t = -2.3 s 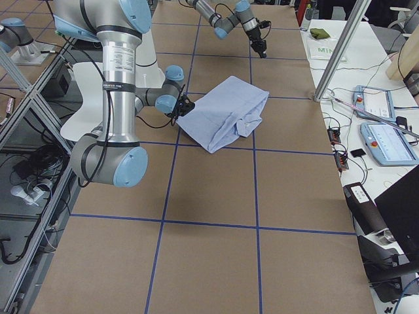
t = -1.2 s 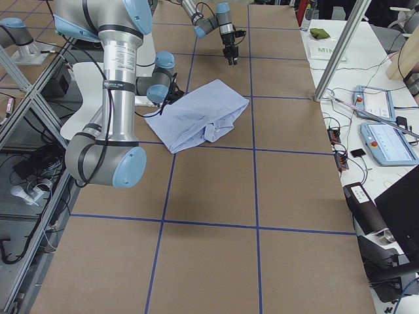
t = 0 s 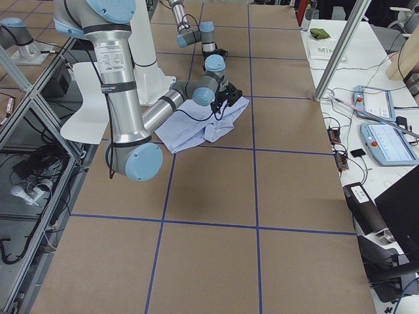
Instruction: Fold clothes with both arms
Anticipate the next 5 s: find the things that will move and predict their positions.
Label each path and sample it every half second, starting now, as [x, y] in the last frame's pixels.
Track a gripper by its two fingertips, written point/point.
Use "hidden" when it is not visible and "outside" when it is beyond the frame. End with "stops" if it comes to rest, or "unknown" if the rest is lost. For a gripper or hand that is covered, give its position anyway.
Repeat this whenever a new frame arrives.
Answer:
light blue shirt: [197, 115] [205, 111] [212, 108] [222, 103] [235, 96] stops
robot's left gripper: [210, 82]/[215, 83] [213, 83]/[214, 83] [219, 79]/[219, 79] [248, 72]/[248, 72] [271, 76]/[272, 76] [266, 67]/[270, 67] [257, 50]/[260, 50] [254, 46]/[257, 46] stops
robot's right gripper: [231, 101]/[220, 113] [232, 103]/[220, 114] [232, 104]/[220, 115] [232, 104]/[221, 115] [233, 102]/[222, 113] [232, 93]/[222, 104] [220, 95]/[216, 105] [219, 97]/[220, 107] [221, 102]/[223, 110] [223, 108]/[225, 116] [220, 117]/[223, 125]

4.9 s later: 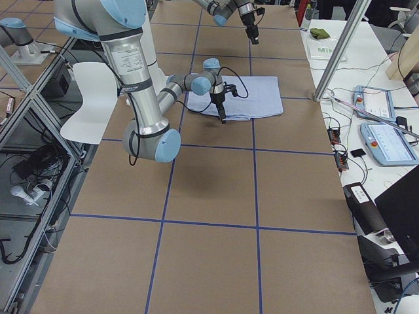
robot's left gripper: [254, 45]/[257, 45] [253, 44]/[256, 43] [253, 44]/[256, 43] [254, 43]/[257, 43] [254, 43]/[257, 43] [253, 43]/[256, 43] [253, 43]/[256, 43] [253, 43]/[256, 42] [253, 42]/[256, 42] [248, 43]/[251, 42] [219, 59]/[224, 58]
robot's right gripper: [221, 115]/[224, 123] [219, 115]/[221, 124] [214, 101]/[207, 111] [203, 97]/[191, 105] [198, 100]/[186, 106] [197, 102]/[185, 107] [195, 103]/[185, 107] [192, 106]/[188, 108] [192, 104]/[191, 104] stops

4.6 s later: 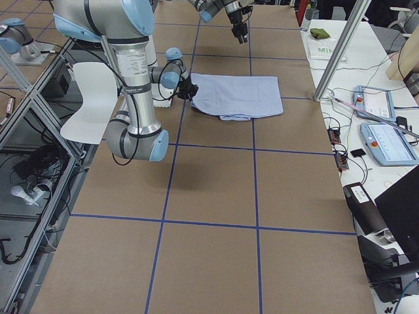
light blue shirt: [236, 96] [236, 96] [236, 96] [236, 96] [235, 96] [231, 95] [228, 94] [231, 95] [237, 95] [243, 95] [245, 96]
robot's left gripper: [243, 45]/[247, 44] [214, 63]/[219, 62] [201, 72]/[206, 72] [197, 76]/[201, 77] [195, 78]/[198, 78] [196, 77]/[196, 77] [192, 66]/[192, 66] [211, 55]/[211, 55] [233, 54]/[233, 54] [245, 62]/[245, 62] [262, 64]/[264, 64]
robot's right gripper: [192, 102]/[191, 103] [192, 101]/[191, 101] [192, 100]/[191, 100] [191, 98]/[191, 99] [191, 98]/[191, 98] [191, 98]/[190, 98] [187, 93]/[187, 93] [205, 83]/[204, 83] [234, 83]/[234, 83] [251, 88]/[250, 88] [266, 97]/[262, 99]

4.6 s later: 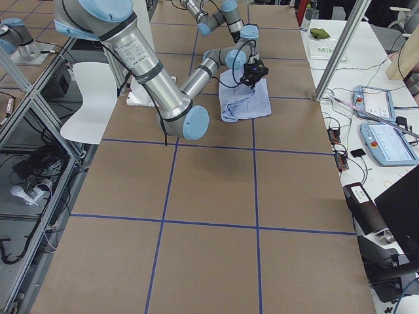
robot's left gripper: [248, 63]/[248, 63] [265, 61]/[269, 61] [270, 52]/[279, 51] [270, 40]/[275, 43] [265, 20]/[263, 26] [258, 4]/[254, 10] outside/[250, 0] outside stops
robot's right gripper: [253, 90]/[253, 90] [271, 98]/[266, 101] [290, 99]/[280, 109] [295, 118]/[288, 131] [294, 144]/[292, 161] [279, 164]/[280, 184] [264, 168]/[267, 189] [260, 170]/[262, 190] [254, 175]/[255, 195] [248, 184]/[249, 205] [246, 185]/[248, 206]

